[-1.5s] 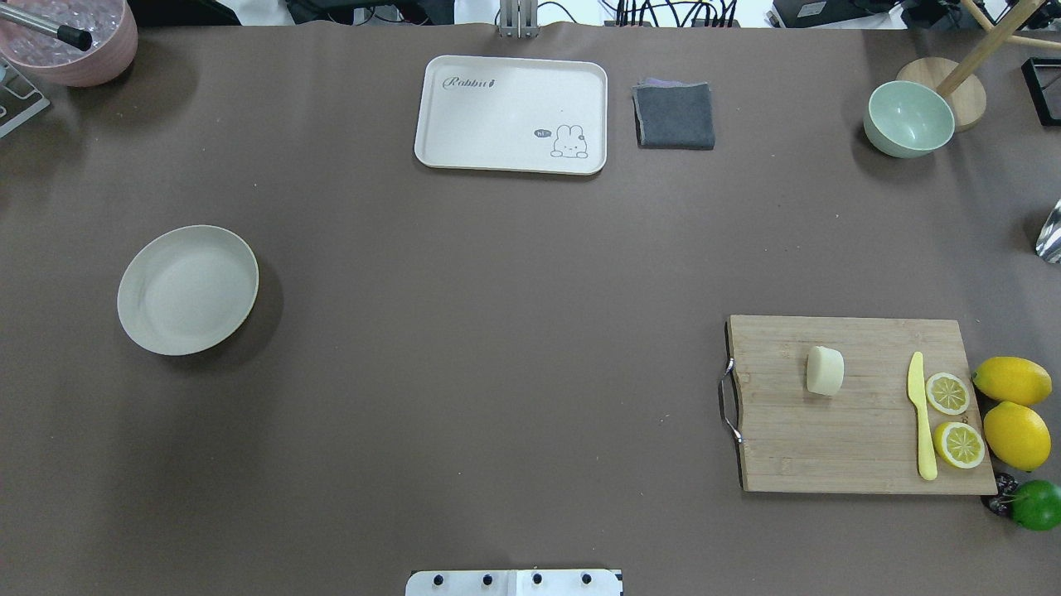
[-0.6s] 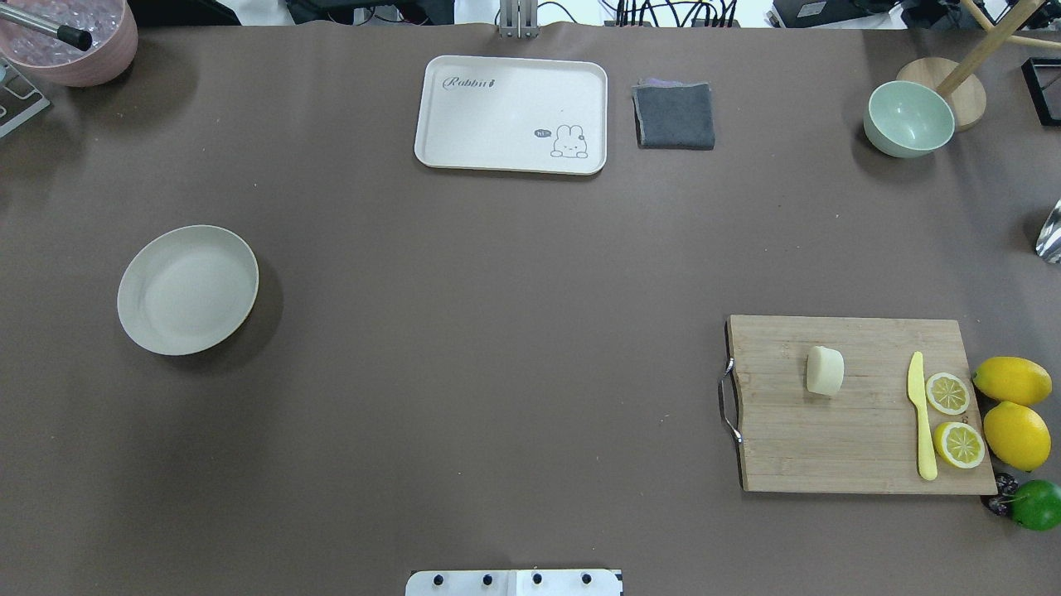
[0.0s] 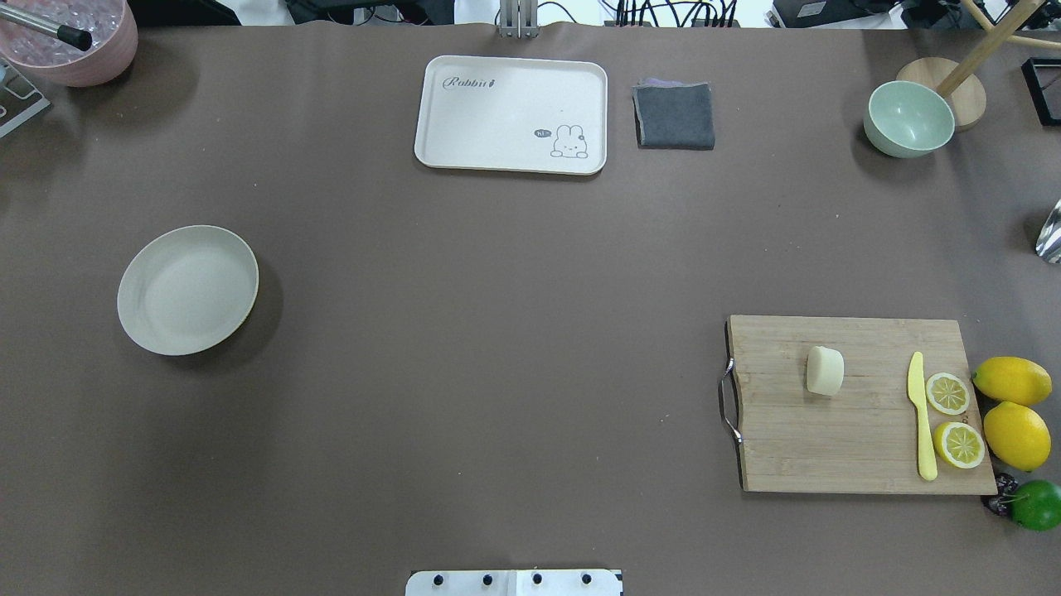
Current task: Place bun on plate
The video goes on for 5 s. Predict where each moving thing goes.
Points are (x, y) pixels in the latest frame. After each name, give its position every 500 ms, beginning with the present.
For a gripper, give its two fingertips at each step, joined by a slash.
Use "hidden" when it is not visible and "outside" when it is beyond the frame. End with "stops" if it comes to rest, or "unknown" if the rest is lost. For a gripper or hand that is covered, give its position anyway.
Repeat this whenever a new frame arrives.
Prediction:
round cream plate: (187, 290) (187, 290) (187, 290) (187, 290) (187, 290) (187, 290) (187, 290) (203, 281) (239, 267) (279, 251) (396, 275)
robot's left gripper: outside outside outside outside/(40, 244) (56, 266)/(116, 267) (75, 274)/(128, 273) (104, 278)/(151, 275) (136, 279)/(144, 279) (148, 272)/(150, 272) (198, 254)/(201, 253) (359, 283)/(362, 282)
robot's right gripper: outside outside outside outside outside outside outside outside outside (1047, 224)/outside (934, 243)/(994, 234)

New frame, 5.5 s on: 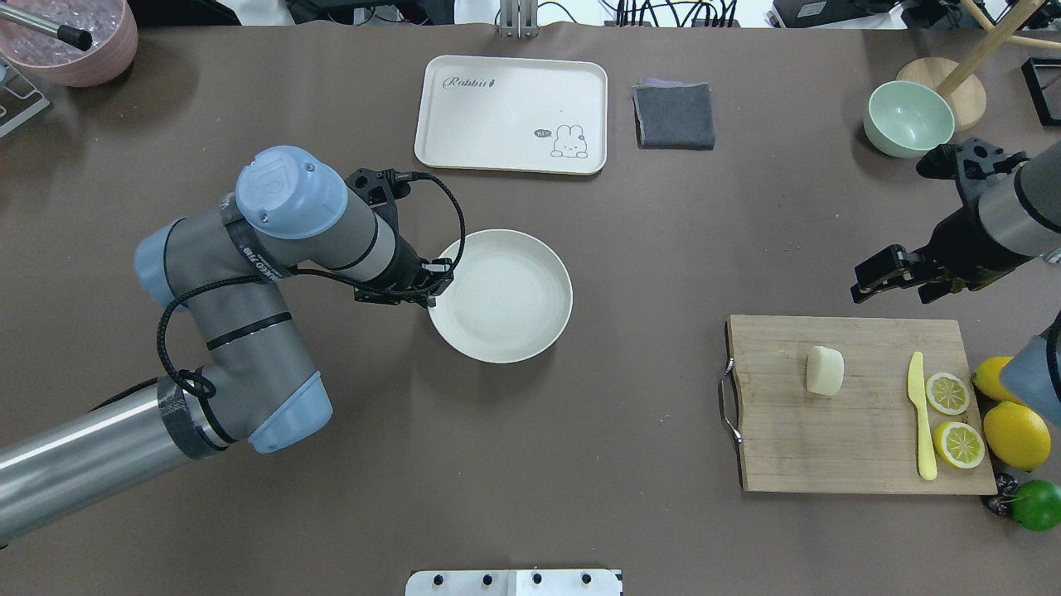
round cream plate: (501, 296) (522, 307) (524, 312) (526, 318) (526, 320) (525, 325) stops
white bun: (826, 371) (826, 371) (826, 371) (826, 371) (825, 371) (823, 371) (797, 365) (690, 341) (584, 316) (538, 314) (533, 319)
robot's left gripper: (429, 301)/(431, 300) (452, 313)/(455, 313) (453, 318)/(456, 317) (454, 323)/(456, 322) (454, 324)/(456, 323) (455, 329)/(457, 329) (439, 332)/(474, 326) (391, 314)/(451, 302) (227, 272)/(289, 273) (167, 259)/(231, 264) (163, 257)/(227, 263)
robot's right gripper: (857, 296)/(921, 296) (815, 358)/(876, 357) (805, 388)/(865, 386) (805, 385)/(862, 384) (803, 377)/(858, 379) (800, 374)/(851, 377) (802, 372)/(832, 373) (726, 337)/(753, 339) (577, 318)/(605, 317) (526, 316)/(552, 314) (521, 328)/(550, 325)

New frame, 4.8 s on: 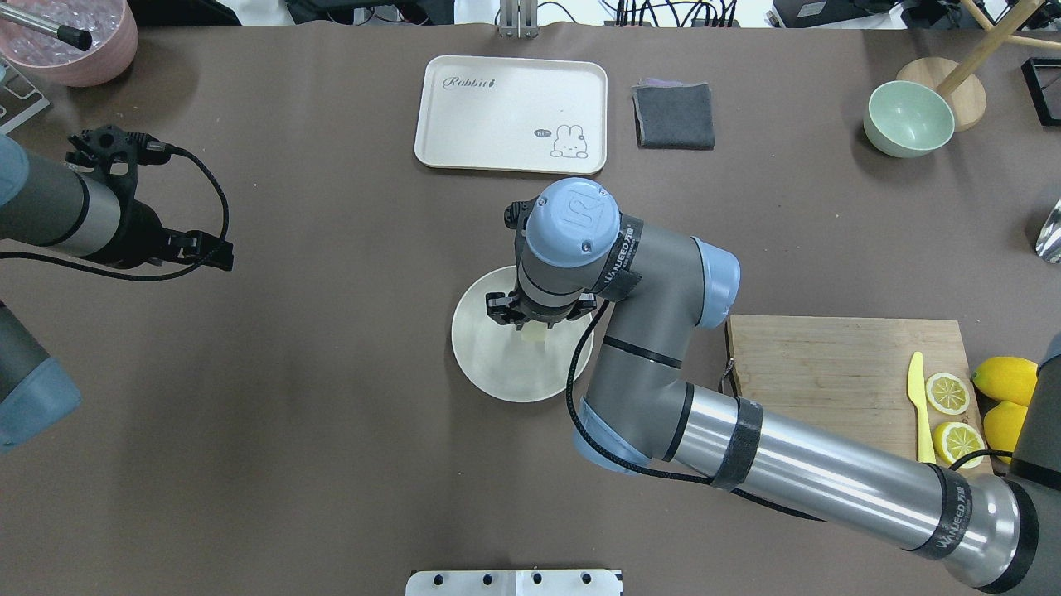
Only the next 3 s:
robot's left gripper: (164, 257)/(228, 263) (163, 258)/(227, 263) (111, 247)/(178, 254) outside outside outside outside
robot's right gripper: (522, 323)/(550, 321) (516, 329)/(554, 326) (569, 265)/(629, 262) (859, 193)/(919, 183) (1044, 211)/outside outside outside

